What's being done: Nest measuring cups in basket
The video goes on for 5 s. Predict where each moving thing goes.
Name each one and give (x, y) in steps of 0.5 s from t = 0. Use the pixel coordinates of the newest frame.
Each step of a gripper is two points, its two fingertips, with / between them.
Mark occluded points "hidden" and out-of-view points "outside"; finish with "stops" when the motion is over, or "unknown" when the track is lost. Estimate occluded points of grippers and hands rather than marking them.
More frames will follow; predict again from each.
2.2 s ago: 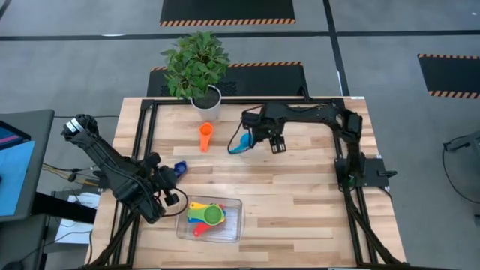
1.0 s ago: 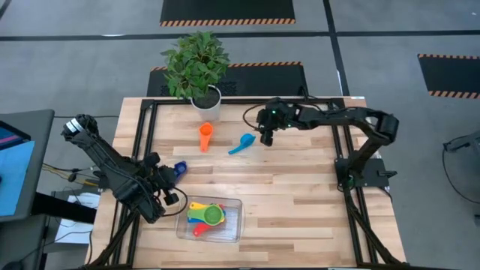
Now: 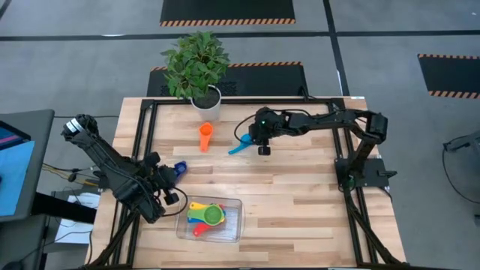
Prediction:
light blue measuring cup: (243, 143) (243, 143) (238, 157) (236, 161) stops
robot's right gripper: (250, 141)/(250, 134) (249, 140)/(249, 133) (245, 141)/(245, 134) (241, 151)/(240, 145) (228, 145)/(231, 137) (224, 146)/(227, 140) (228, 155)/(232, 145) (225, 156)/(231, 147) (222, 160)/(227, 151) (223, 161)/(227, 154) (222, 157)/(225, 151)

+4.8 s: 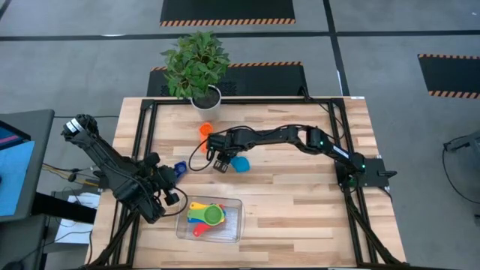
light blue measuring cup: (238, 161) (238, 162) (239, 170) (239, 183) (235, 196) (223, 208) (219, 216) (217, 217) stops
robot's left gripper: (179, 169)/(181, 172) (179, 170)/(180, 173) (178, 170)/(180, 173) (178, 172)/(179, 175) (178, 173)/(180, 176) (179, 171)/(181, 174) (180, 172)/(181, 175) (188, 177)/(189, 180) (197, 196)/(197, 199) (199, 200)/(199, 204) (205, 205)/(204, 214)
robot's right gripper: (222, 159)/(225, 154) (222, 156)/(225, 150) (213, 171)/(213, 164) (213, 191)/(213, 183) (222, 190)/(226, 183) (214, 207)/(217, 199) (212, 216)/(214, 207) (209, 217)/(210, 208) (206, 216)/(206, 207) stops

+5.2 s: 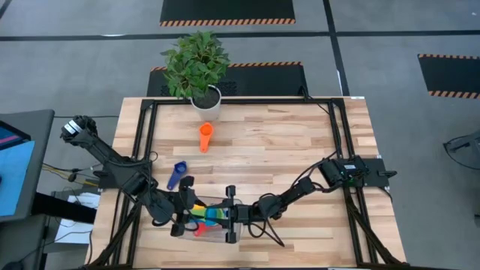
robot's left gripper: (206, 206)/(204, 217) (209, 209)/(206, 221) (218, 213)/(216, 224) (213, 212)/(211, 221) (209, 211)/(207, 220) (210, 207)/(209, 216) (215, 205)/(214, 214) (222, 207)/(221, 215) (222, 206)/(220, 215) (218, 212)/(216, 222) (187, 191)/(186, 202)
robot's right gripper: (206, 218)/(206, 209) (206, 218)/(206, 209) (206, 219)/(206, 209) (205, 219)/(205, 209) (204, 222)/(204, 212) (211, 219)/(215, 208) (229, 224)/(234, 214) (244, 217)/(249, 211) (245, 218)/(249, 213) (245, 218)/(249, 214) (240, 203)/(245, 199)

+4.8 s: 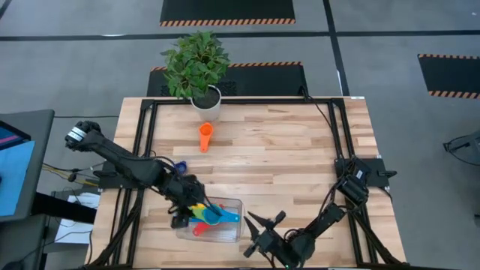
light blue measuring cup: (217, 215) (217, 215) (217, 215) (217, 215) (217, 215) (217, 215) (218, 215) (219, 215) (220, 214) (222, 215) (227, 216)
clear plastic basket: (210, 219) (210, 219) (211, 220) (211, 220) (211, 220) (211, 220) (211, 220) (213, 220) (216, 219) (218, 220) (224, 221)
green measuring cup: (209, 214) (209, 214) (209, 214) (209, 214) (209, 214) (209, 214) (209, 214) (210, 214) (212, 215) (213, 215) (219, 216)
yellow measuring cup: (209, 212) (209, 212) (210, 213) (210, 213) (210, 213) (210, 213) (210, 213) (211, 213) (212, 213) (214, 213) (219, 214)
medium blue measuring cup: (209, 217) (209, 217) (209, 218) (209, 218) (209, 218) (209, 218) (209, 218) (210, 218) (212, 218) (213, 218) (219, 218)
red measuring cup: (210, 219) (210, 219) (210, 220) (210, 220) (210, 220) (210, 220) (210, 220) (212, 220) (213, 220) (215, 220) (221, 221)
robot's left gripper: (196, 205)/(194, 216) (178, 181)/(177, 192) (176, 201)/(176, 211) (172, 203)/(172, 213) (169, 210)/(169, 220) (170, 210)/(170, 220) (176, 205)/(177, 214) (183, 204)/(184, 214) (184, 204)/(185, 214) (186, 204)/(186, 214) (191, 205)/(191, 215)
robot's right gripper: (244, 214)/(248, 209) (239, 176)/(244, 172) (241, 177)/(246, 173) (207, 172)/(208, 168) (222, 207)/(222, 207) (223, 215)/(223, 215) (228, 208)/(228, 208) (230, 209)/(231, 209) (231, 204)/(231, 204) (234, 214)/(234, 214) (223, 229)/(224, 229)

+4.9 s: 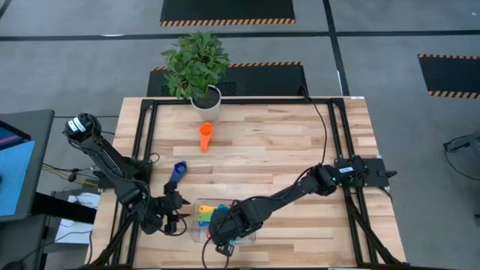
robot's right gripper: (224, 230)/(224, 229) (235, 224)/(235, 223) (243, 228)/(244, 227) (233, 235)/(234, 235) (235, 233)/(236, 232) (231, 227)/(232, 227) (224, 214)/(224, 214) (224, 215)/(224, 214) (222, 219)/(222, 218) (222, 220)/(223, 220) (226, 215)/(226, 214)

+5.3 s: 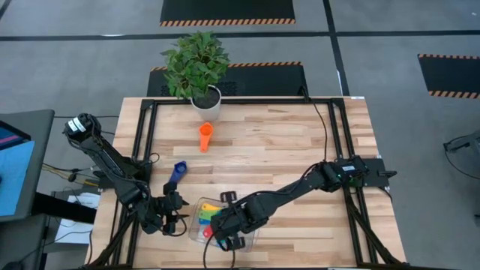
robot's right gripper: (222, 223)/(222, 219) (220, 215)/(217, 205) (220, 218)/(217, 209) (221, 217)/(218, 208) (220, 213)/(218, 207) (221, 214)/(220, 210) (222, 212)/(221, 212) (222, 213)/(222, 212) (222, 209)/(222, 209) (224, 209)/(224, 209) (228, 211)/(228, 210)

